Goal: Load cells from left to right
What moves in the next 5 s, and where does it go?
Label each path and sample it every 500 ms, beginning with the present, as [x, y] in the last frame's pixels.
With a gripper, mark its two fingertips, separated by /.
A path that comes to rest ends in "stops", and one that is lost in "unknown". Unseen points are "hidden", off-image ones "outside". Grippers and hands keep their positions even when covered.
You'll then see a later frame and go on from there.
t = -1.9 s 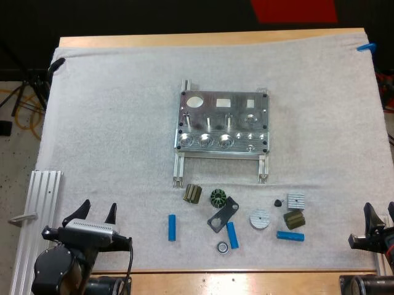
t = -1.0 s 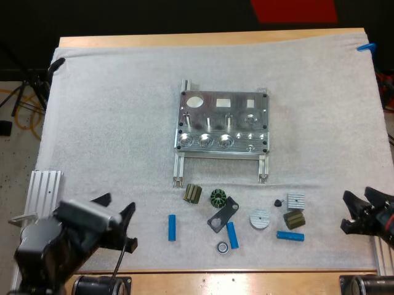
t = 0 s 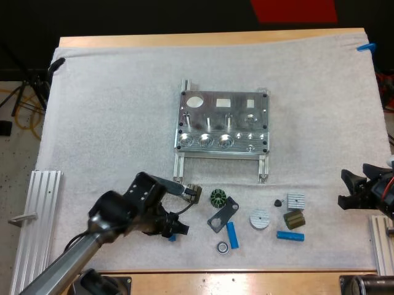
blue cylindrical battery cell: [172, 227] [172, 227] hidden [175, 211] [181, 208] [187, 206] hidden hidden [188, 208] [213, 173] hidden
robot's left gripper: [162, 216]/[183, 219] [167, 223]/[187, 225] [169, 226]/[184, 228] [176, 211]/[183, 215] [187, 194]/[191, 202] [190, 202]/[194, 211] [191, 203]/[194, 212] [191, 203]/[194, 212] [189, 194]/[198, 213] [147, 173]/[169, 195] [135, 169]/[160, 190]
robot's right gripper: [343, 176]/[364, 164] [344, 170]/[365, 159] [344, 170]/[365, 159] [326, 175]/[343, 163] [280, 184]/[289, 172] [228, 200]/[233, 188] [194, 203]/[198, 192] [193, 207]/[197, 198] [194, 206]/[196, 201] [209, 171]/[213, 164] [232, 138]/[237, 130]

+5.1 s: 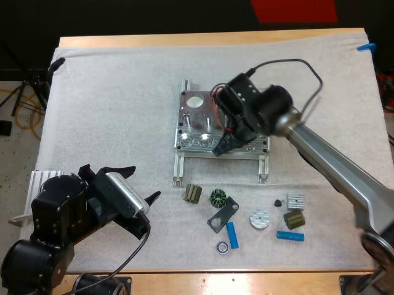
robot's left gripper: [135, 169]/[160, 190] [136, 170]/[161, 190] [136, 170]/[161, 190] [136, 170]/[161, 190] [136, 170]/[161, 190] [136, 170]/[161, 190] [136, 170]/[161, 190] [155, 179]/[176, 204] [198, 198]/[210, 227] [229, 216]/[230, 238] [242, 215]/[236, 234]
robot's right gripper: [233, 135]/[237, 127] [244, 123]/[249, 117] [239, 129]/[244, 123] [237, 127]/[243, 121] [236, 128]/[241, 121] [236, 129]/[242, 123] [231, 130]/[252, 106] [259, 149]/[283, 121] [298, 200]/[328, 177] [308, 210]/[340, 188] [308, 210]/[340, 188]

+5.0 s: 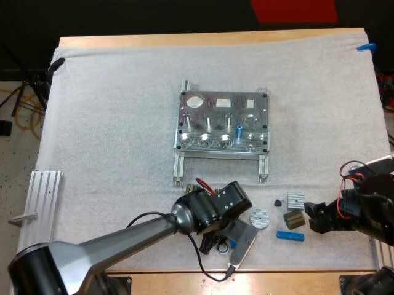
blue cylindrical battery cell: [232, 235] [232, 235] [232, 235] hidden hidden [232, 195] [234, 190] [236, 184] [238, 178] [239, 159] [246, 128]
robot's left gripper: [242, 215]/[236, 234] [245, 214]/[237, 233] [244, 219]/[236, 237] [242, 224]/[239, 232] [232, 196]/[234, 206] [218, 192]/[221, 202] [222, 186]/[226, 196] [228, 181]/[232, 191] [226, 182]/[230, 192] [167, 156]/[185, 177] [146, 152]/[165, 168]
robot's right gripper: [308, 210]/[340, 188] [309, 212]/[340, 189] [310, 212]/[340, 189] [310, 212]/[340, 189] [301, 196]/[333, 174] [254, 192]/[274, 170] [237, 197]/[247, 177] [237, 189]/[239, 184] [237, 189]/[239, 183] [236, 165]/[240, 160] [242, 133]/[249, 127]

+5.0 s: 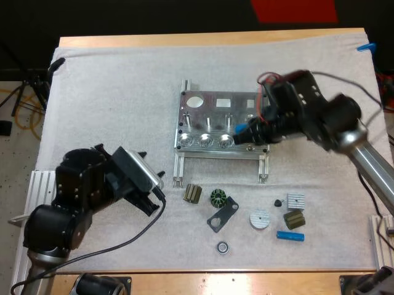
robot's left gripper: [146, 152]/[165, 168] [151, 157]/[169, 173] [151, 156]/[169, 173] [151, 156]/[169, 173] [156, 159]/[173, 176] [161, 162]/[177, 180] [161, 162]/[177, 180] [161, 162]/[177, 180] [161, 162]/[177, 180] [161, 162]/[177, 180] [190, 165]/[202, 189]
robot's right gripper: [242, 133]/[249, 127] [248, 122]/[254, 115] [250, 126]/[255, 119] [251, 129]/[256, 122] [252, 133]/[256, 126] [252, 133]/[256, 126] [252, 136]/[256, 129] [251, 136]/[256, 130] [246, 139]/[259, 121] [245, 122]/[261, 102] [259, 121]/[280, 101]

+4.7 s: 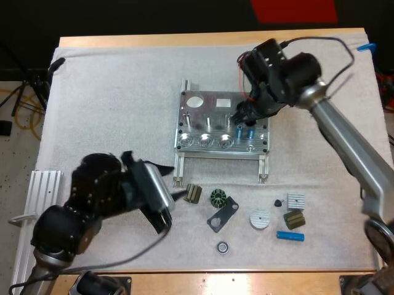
blue cylindrical battery cell: [290, 236] [290, 236] [290, 236] [290, 236] [290, 236] [290, 236] hidden hidden hidden [207, 177] [201, 183]
robot's left gripper: [172, 167]/[187, 187] [191, 159]/[204, 184] [208, 175]/[217, 202] [255, 207]/[258, 233] [289, 229]/[291, 253] [294, 225]/[298, 247] [292, 233]/[295, 255] [293, 240]/[294, 249] [252, 179]/[255, 188] [204, 171]/[209, 181] [197, 179]/[201, 189]
robot's right gripper: [245, 118]/[262, 99] [277, 139]/[299, 119] [325, 214]/[349, 191] [339, 241]/[362, 217] [335, 244]/[357, 221] [335, 244]/[357, 221] [335, 244]/[357, 221] [335, 244]/[357, 221] [328, 230]/[351, 209] [263, 186]/[278, 167] [225, 174]/[232, 159]

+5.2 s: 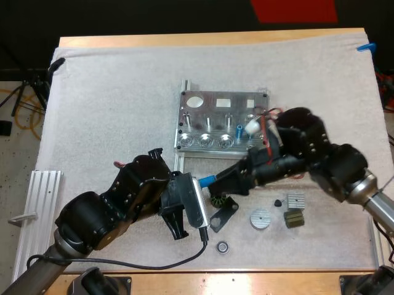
blue cylindrical battery cell: [201, 183] [202, 183] [208, 178] [233, 146] hidden hidden hidden hidden hidden hidden hidden
robot's left gripper: [197, 178]/[202, 189] [198, 178]/[203, 188] [185, 165]/[199, 191] [143, 153]/[169, 175] [146, 162]/[171, 184] stops
robot's right gripper: [213, 187]/[217, 171] [204, 185]/[207, 177] [204, 179]/[206, 174] [231, 148]/[237, 141] [259, 123]/[266, 117] [263, 131]/[269, 125] stops

